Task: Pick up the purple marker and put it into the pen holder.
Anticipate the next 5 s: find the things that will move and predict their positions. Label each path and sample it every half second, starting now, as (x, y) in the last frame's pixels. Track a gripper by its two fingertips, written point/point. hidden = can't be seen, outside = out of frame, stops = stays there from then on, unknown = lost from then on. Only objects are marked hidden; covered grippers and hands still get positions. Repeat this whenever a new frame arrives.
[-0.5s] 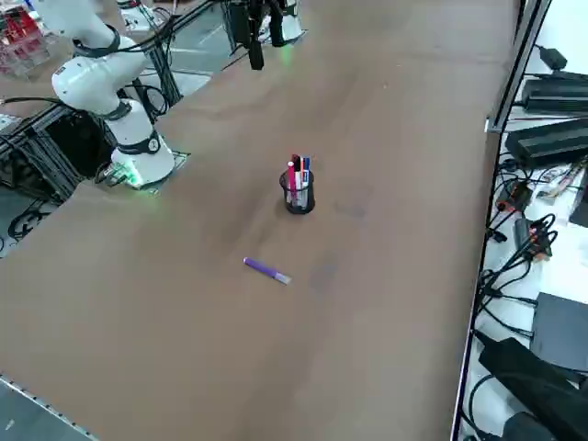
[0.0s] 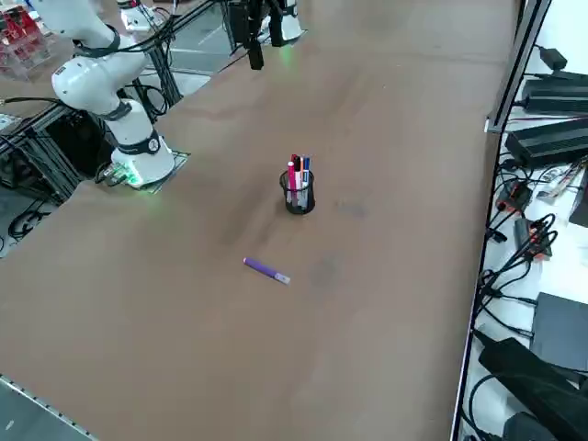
purple marker: (266, 271) (266, 271) (266, 271) (266, 271) (266, 271) (266, 271) (266, 272) (266, 273) (266, 271) (267, 267) (271, 252)
gripper: (257, 69)/(278, 48) (230, 80)/(253, 59) (215, 143)/(243, 120) (253, 225)/(279, 200) (271, 267)/(296, 242) (269, 285)/(293, 261) (270, 289)/(293, 266) (276, 287)/(287, 276) (278, 285)/(283, 281) (278, 283)/(282, 280) (280, 265)/(284, 261)

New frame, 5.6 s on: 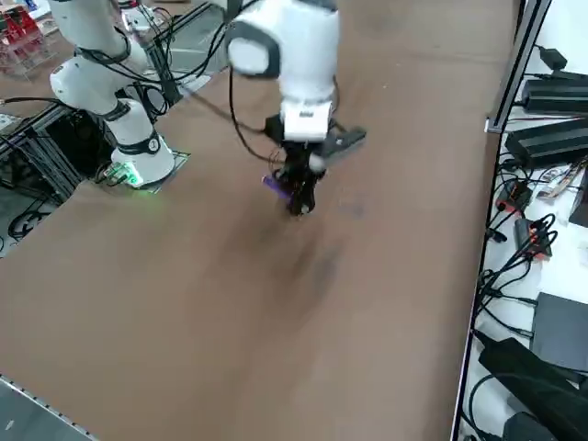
purple marker: (286, 191) (289, 178) (292, 164) (295, 155) (295, 159) (296, 163) (297, 171) (299, 179) (300, 187) stops
gripper: (298, 209)/(302, 206) (300, 191)/(305, 192) (292, 170)/(298, 172) (285, 157)/(291, 160) (287, 159)/(292, 162) (284, 159)/(289, 161) (286, 161)/(290, 163) (280, 153)/(295, 162) (275, 139)/(304, 156) (278, 116)/(307, 139) (281, 116)/(312, 130)

